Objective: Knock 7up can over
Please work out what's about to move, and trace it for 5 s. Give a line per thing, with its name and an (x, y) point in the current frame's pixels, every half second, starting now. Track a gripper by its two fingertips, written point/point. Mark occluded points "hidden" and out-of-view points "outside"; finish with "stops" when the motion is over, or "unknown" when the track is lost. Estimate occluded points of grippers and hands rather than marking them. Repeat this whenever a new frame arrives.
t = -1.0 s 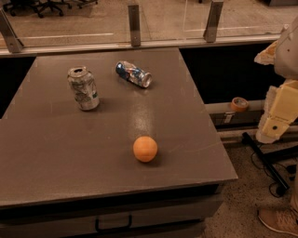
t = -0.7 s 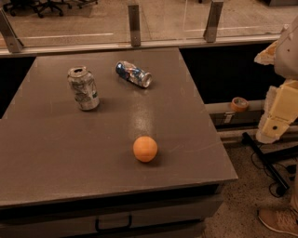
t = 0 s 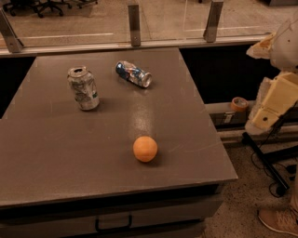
robot gripper with cream fingers: (250, 130)/(248, 53) (218, 110)/(224, 38) (168, 101)/(179, 35) (158, 99)/(170, 33) (153, 102)/(168, 37) (139, 106)/(153, 46) (125, 111)/(139, 54) (112, 113)/(123, 60) (101, 111)/(112, 63) (85, 108)/(96, 67) (74, 102)/(84, 71)

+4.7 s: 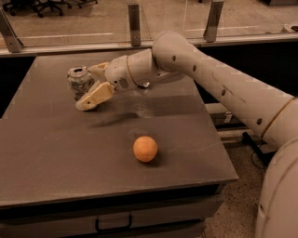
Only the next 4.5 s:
silver 7up can: (84, 88) (81, 89) (79, 88) (77, 85) (77, 91) (80, 99) (76, 109) (72, 121) stops
robot gripper with cream fingers: (79, 106)/(89, 69) (71, 100)/(82, 72) (71, 98)/(76, 73) (75, 99)/(70, 74) (79, 106)/(69, 80) (82, 115)/(72, 88) (83, 126)/(71, 92) (84, 137)/(68, 90) (87, 135)/(73, 81) (88, 130)/(78, 76)

